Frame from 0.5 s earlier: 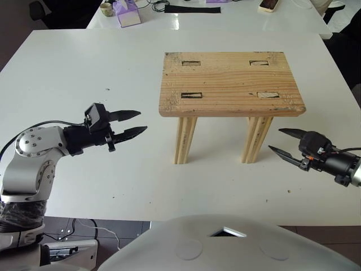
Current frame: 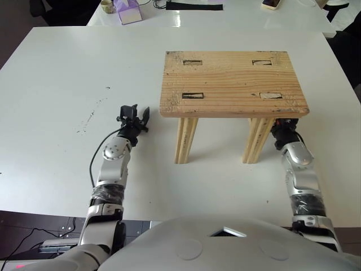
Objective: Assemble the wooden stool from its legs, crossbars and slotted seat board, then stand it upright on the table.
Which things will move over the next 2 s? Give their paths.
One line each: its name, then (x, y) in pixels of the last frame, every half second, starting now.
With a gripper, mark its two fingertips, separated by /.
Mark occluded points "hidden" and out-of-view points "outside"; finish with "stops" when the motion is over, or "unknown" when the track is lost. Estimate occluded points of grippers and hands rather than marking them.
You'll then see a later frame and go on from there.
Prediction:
left gripper: (136, 104)/(149, 107) (139, 96)/(152, 97) (141, 94)/(154, 95) (143, 92)/(155, 93) (144, 90)/(157, 91)
right gripper: (284, 102)/(268, 104) (276, 96)/(262, 97) (275, 94)/(261, 95) (273, 92)/(260, 92) (272, 90)/(259, 90)

